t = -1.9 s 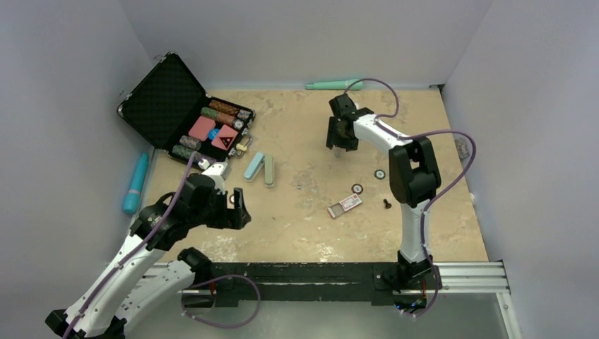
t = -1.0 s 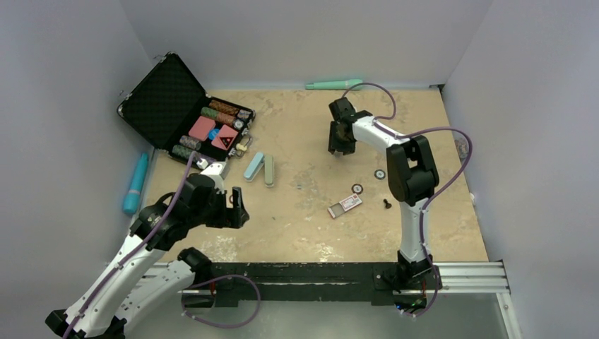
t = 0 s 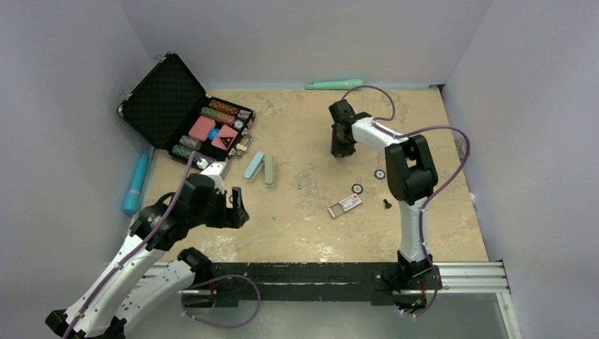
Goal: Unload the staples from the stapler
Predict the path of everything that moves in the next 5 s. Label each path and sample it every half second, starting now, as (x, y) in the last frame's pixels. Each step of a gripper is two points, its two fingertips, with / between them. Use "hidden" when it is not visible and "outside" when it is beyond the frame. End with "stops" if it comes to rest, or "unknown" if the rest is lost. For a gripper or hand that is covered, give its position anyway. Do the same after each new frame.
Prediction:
silver staple strip: (339, 155) (339, 155) (337, 153) (325, 138) (319, 141) (328, 167) (339, 191) (334, 205) (336, 209) stops
robot's right gripper: (336, 155)/(342, 156) (337, 154)/(340, 154) (336, 155)/(339, 155) (325, 136)/(327, 136) (319, 134)/(321, 135) (329, 159)/(331, 159) (341, 188)/(343, 189) (335, 203)/(337, 204) (337, 205)/(340, 206) stops

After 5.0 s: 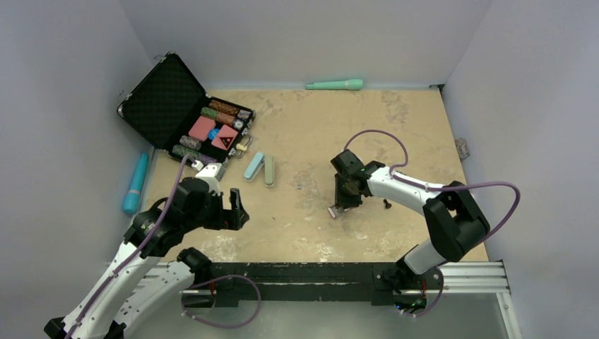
robot's right gripper: (337, 206)/(343, 206) (330, 191)/(339, 191) (310, 156)/(335, 158) (298, 151)/(324, 153) (286, 157)/(313, 158) (281, 169)/(307, 168) (283, 176)/(307, 176) (287, 185)/(306, 184) (291, 187)/(304, 186) stops

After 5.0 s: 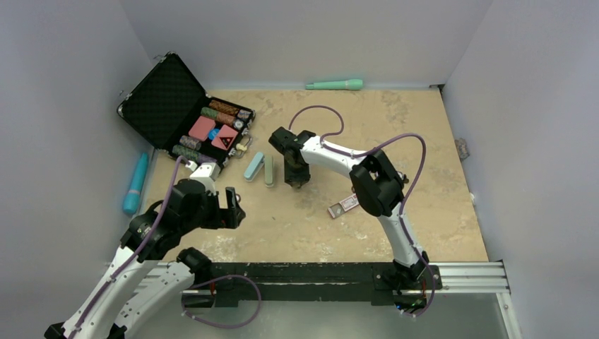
silver staple strip: (299, 186) (299, 186) (299, 186) (299, 186) (313, 219) (327, 256) stops
robot's right gripper: (293, 184)/(301, 183) (294, 184)/(301, 184) (297, 184)/(301, 184) (300, 185)/(302, 184) (303, 186)/(303, 186) (305, 185)/(308, 185) (313, 214)/(337, 214) (312, 239)/(330, 243) (312, 255)/(329, 261) (316, 254)/(330, 259) (322, 255)/(330, 257)

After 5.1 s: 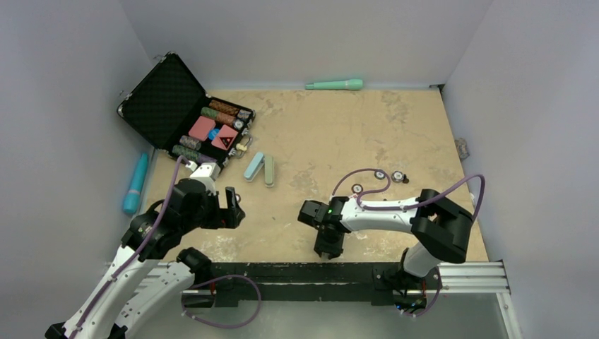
silver staple strip: (326, 256) (326, 256) (326, 256) (326, 256) (326, 256) (326, 247) (328, 223) (337, 205) stops
robot's right gripper: (322, 254)/(330, 256) (324, 251)/(329, 252) (324, 251)/(329, 252) (323, 251)/(329, 253) (325, 253)/(327, 253) (321, 249)/(323, 249) (327, 222)/(330, 222) (340, 199)/(342, 200) (338, 199)/(340, 200) (337, 200)/(339, 201) (334, 203)/(338, 204)

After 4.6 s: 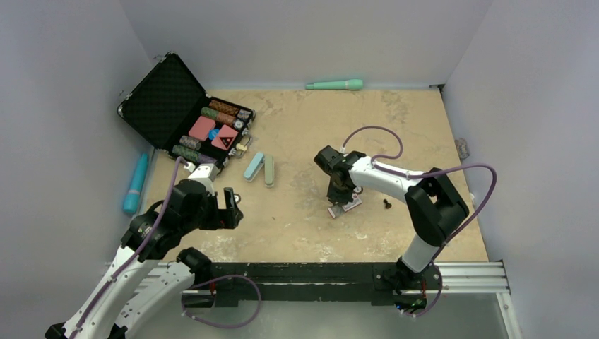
small red and white staple box: (344, 206) (344, 206) (344, 206) (344, 206) (344, 206) (335, 211) (319, 219) (302, 226) stops
silver staple strip: (337, 210) (337, 210) (337, 210) (337, 210) (337, 210) (327, 215) (310, 222) (293, 227) stops
silver staple strip: (336, 205) (335, 208) (335, 209) (335, 209) (335, 210) (326, 215) (309, 222) (291, 227) stops
robot's left gripper: (215, 214)/(242, 214) (215, 214)/(242, 214) (215, 214)/(242, 214) (215, 214)/(242, 215) (219, 216)/(246, 217) (219, 216)/(246, 217) (217, 215)/(244, 215) (211, 212)/(239, 211) (250, 220)/(252, 220) (263, 225)/(263, 225) (268, 226)/(268, 226)
robot's right gripper: (337, 203)/(339, 203) (333, 204)/(340, 205) (325, 197)/(343, 200) (337, 191)/(361, 197) (363, 185)/(378, 192) (364, 196)/(374, 201) (336, 214)/(345, 217) (322, 218)/(331, 219) (333, 212)/(336, 212) (328, 214)/(328, 214) (324, 221)/(324, 221)

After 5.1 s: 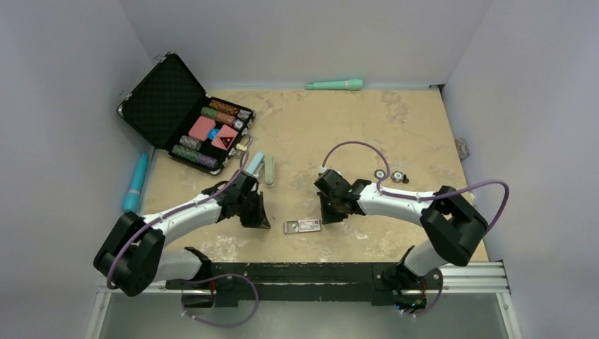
robot's left gripper: (269, 226)/(269, 226) (272, 227)/(272, 227) (276, 226)/(276, 226) (278, 225)/(278, 225) (280, 227)/(280, 227) (270, 230)/(270, 230) (281, 235)/(281, 235) (283, 234)/(283, 234) stops
robot's right gripper: (324, 221)/(324, 221) (321, 220)/(321, 220) (320, 219)/(320, 219) (320, 219)/(320, 219) (318, 218)/(318, 218) (318, 218)/(318, 218) (318, 218)/(318, 218) (316, 220)/(316, 220) stops

